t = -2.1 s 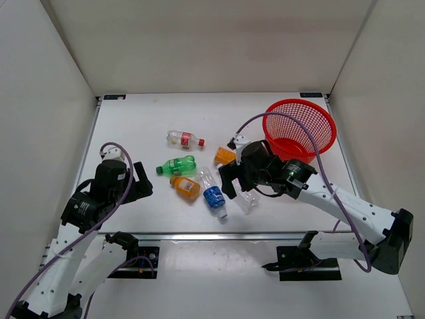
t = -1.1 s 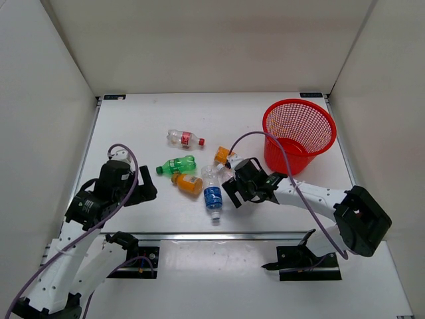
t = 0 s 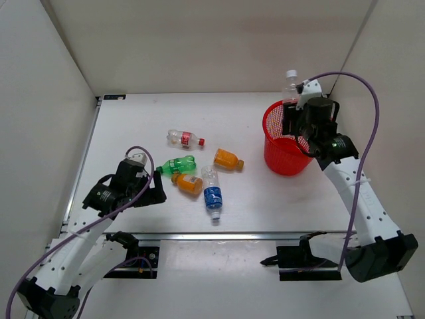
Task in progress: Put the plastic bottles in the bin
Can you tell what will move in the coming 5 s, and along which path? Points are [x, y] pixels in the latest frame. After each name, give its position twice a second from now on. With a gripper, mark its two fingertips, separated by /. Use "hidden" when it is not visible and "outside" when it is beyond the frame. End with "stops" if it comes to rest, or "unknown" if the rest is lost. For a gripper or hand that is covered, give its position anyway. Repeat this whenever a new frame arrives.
clear bottle with white cap: [291, 101] [293, 131] [293, 138] stops
blue-label bottle: [212, 193] [212, 193] [212, 193] [212, 193] [217, 190] [223, 183] [272, 137] [305, 113] [307, 134] [308, 145] [308, 145]
robot's left gripper: [142, 199]/[165, 196] [155, 193]/[178, 191] [199, 188]/[222, 192] [201, 196]/[223, 200] [209, 195]/[226, 199] [212, 186]/[230, 190] [265, 99]/[284, 102] [288, 121]/[310, 125] [249, 127]/[273, 134] [132, 192]/[154, 183] [128, 203]/[151, 194]
robot's right gripper: [285, 121]/[299, 119] [294, 130]/[321, 129] [349, 147]/[378, 161] [338, 157]/[365, 171] [337, 162]/[363, 176] [345, 164]/[372, 180] [341, 163]/[368, 178] [334, 162]/[361, 175] [302, 149]/[330, 151] [215, 176]/[232, 158] [198, 166]/[212, 149]

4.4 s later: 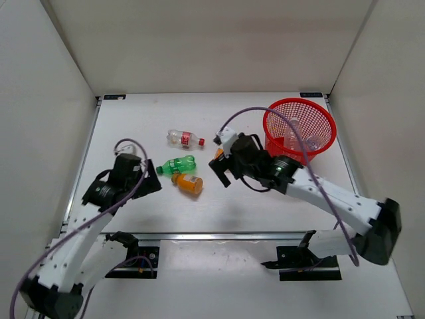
plain orange bottle: [228, 159] [228, 159] [228, 159] [237, 147] [293, 81] [285, 122] [279, 130] [276, 133] stops
orange bottle with white label: [187, 183] [187, 183] [187, 183] [187, 183] [187, 183] [187, 183] [187, 183] [187, 184] [188, 184] [208, 169] [235, 149]
robot's left gripper: [137, 190]/[160, 182] [127, 203]/[151, 194] [133, 206]/[156, 197] [137, 201]/[160, 193] [143, 197]/[165, 189] [146, 194]/[168, 187] [164, 190]/[185, 181] [176, 187]/[195, 175] [180, 190]/[197, 179] [181, 196]/[198, 189] [226, 146]/[246, 146]
robot's right gripper: [220, 173]/[238, 156] [195, 170]/[209, 153] [222, 169]/[234, 153] [222, 161]/[231, 151] [288, 96]/[306, 94] [287, 123]/[312, 123] [296, 116]/[324, 117] [320, 133]/[349, 139] [327, 138]/[356, 146] [328, 148]/[357, 156] [340, 162]/[366, 176]

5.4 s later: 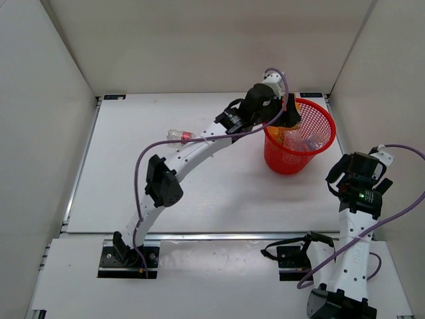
orange bottle with white label: [293, 113] [286, 119] hidden hidden hidden [285, 121] stops
red-label cola bottle: [185, 139] [185, 139] [185, 139] [185, 138] [185, 138] [189, 132] [229, 70] [304, 111] [300, 129] stops
green bottle: hidden [177, 163] [177, 163] [177, 163] [177, 163] [177, 163] [177, 163] [177, 163] [178, 164] [180, 165] [185, 168]
robot's left gripper: [281, 114]/[300, 117] [267, 120]/[290, 127] [158, 185]/[181, 182] [147, 219]/[167, 210] [152, 214]/[173, 207] [152, 210]/[172, 204] [153, 198]/[175, 194] [161, 174]/[181, 173] [171, 154]/[190, 158] [172, 161]/[189, 167] [182, 164]/[194, 167]
robot's right gripper: [339, 179]/[364, 195] [334, 165]/[363, 176] [253, 141]/[279, 132] [187, 130]/[202, 116] [182, 144]/[194, 131] [189, 138]/[197, 131] [233, 73]/[248, 66] [300, 117]/[316, 120] [304, 115]/[328, 120] [322, 128]/[349, 135] [327, 146]/[354, 156]

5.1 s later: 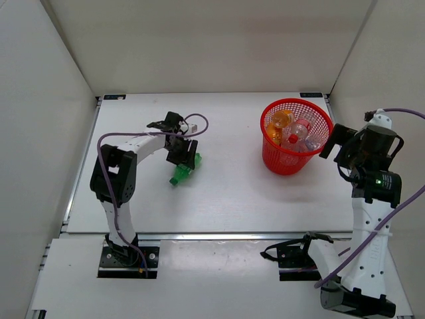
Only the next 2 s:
green bottle: [186, 168] [225, 132] [296, 116] [299, 121] [297, 127]
robot's left gripper: [181, 164]/[194, 167] [227, 107]/[240, 109] [295, 109]/[306, 109] [292, 119]/[310, 121] [280, 107]/[300, 112]
robot's right gripper: [327, 147]/[355, 157] [346, 159]/[376, 174] [353, 161]/[383, 178] [348, 159]/[377, 175] [342, 156]/[371, 170]

